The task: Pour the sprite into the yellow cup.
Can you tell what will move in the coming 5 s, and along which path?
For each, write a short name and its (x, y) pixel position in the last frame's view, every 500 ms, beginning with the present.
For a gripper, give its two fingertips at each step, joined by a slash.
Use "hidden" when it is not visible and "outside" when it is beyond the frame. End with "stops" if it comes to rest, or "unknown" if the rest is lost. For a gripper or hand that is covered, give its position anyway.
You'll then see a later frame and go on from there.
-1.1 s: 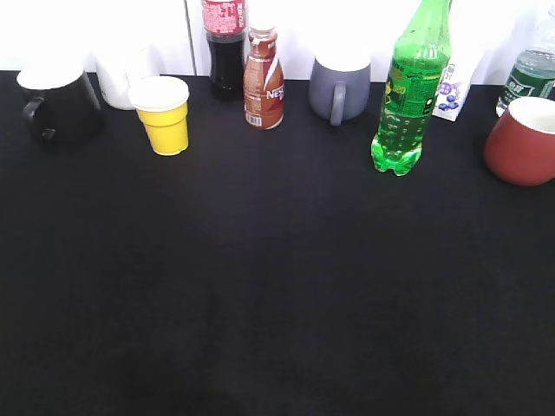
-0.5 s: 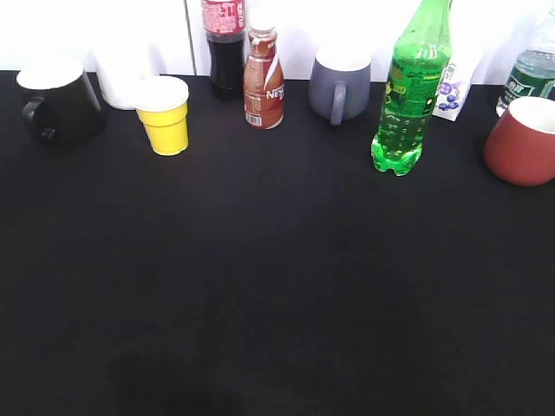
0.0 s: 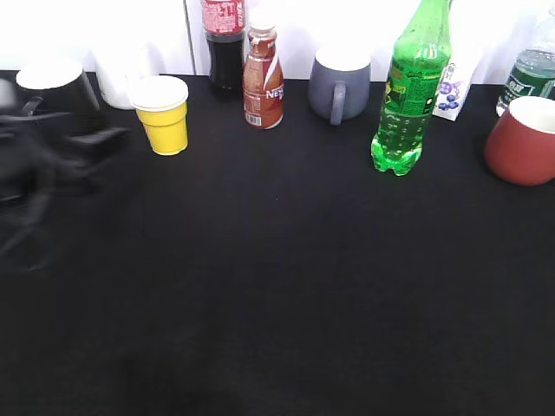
yellow paper cup: (162, 114) (161, 113) (158, 109) (152, 111) (141, 125) (131, 138) (142, 148) (160, 165) (190, 197) stops
green Sprite bottle: (413, 83) (413, 83) (413, 83) (413, 83) (413, 83) (414, 83) (394, 72) (359, 74) (297, 101) (302, 89) (302, 79)
robot's left gripper: (71, 127)/(117, 137) (141, 128)/(181, 138) (161, 108)/(187, 113) (149, 103)/(174, 113) (142, 135)/(167, 147) (142, 134)/(167, 146) (142, 134)/(167, 146) (188, 159)/(209, 179) (206, 189)/(221, 217) stops
robot's right gripper: outside outside outside outside outside (407, 111)/(462, 107) (377, 100)/(413, 97) (297, 106)/(321, 76) (305, 108)/(311, 68) (314, 81)/(316, 42) (314, 79)/(321, 39)

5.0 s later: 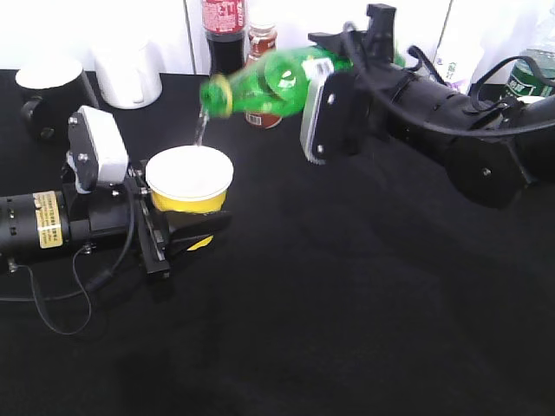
yellow paper cup: (190, 197) (165, 149) (146, 100) (158, 103) (167, 106) stops
green Sprite bottle: (302, 79) (340, 49) (362, 46) (395, 43) (416, 46) (404, 68) stops
robot's left gripper: (206, 189)/(221, 216) (166, 137)/(191, 152) (162, 105)/(186, 114) (166, 119)/(197, 130) (98, 134)/(139, 149) (84, 109)/(127, 124) (73, 112)/(118, 126) outside outside stops
robot's right gripper: (314, 79)/(321, 39) (305, 55)/(337, 50) (316, 58)/(349, 52) (320, 57)/(353, 52) (405, 65)/(438, 66) (372, 81)/(413, 77) (404, 103)/(454, 98) outside outside stops

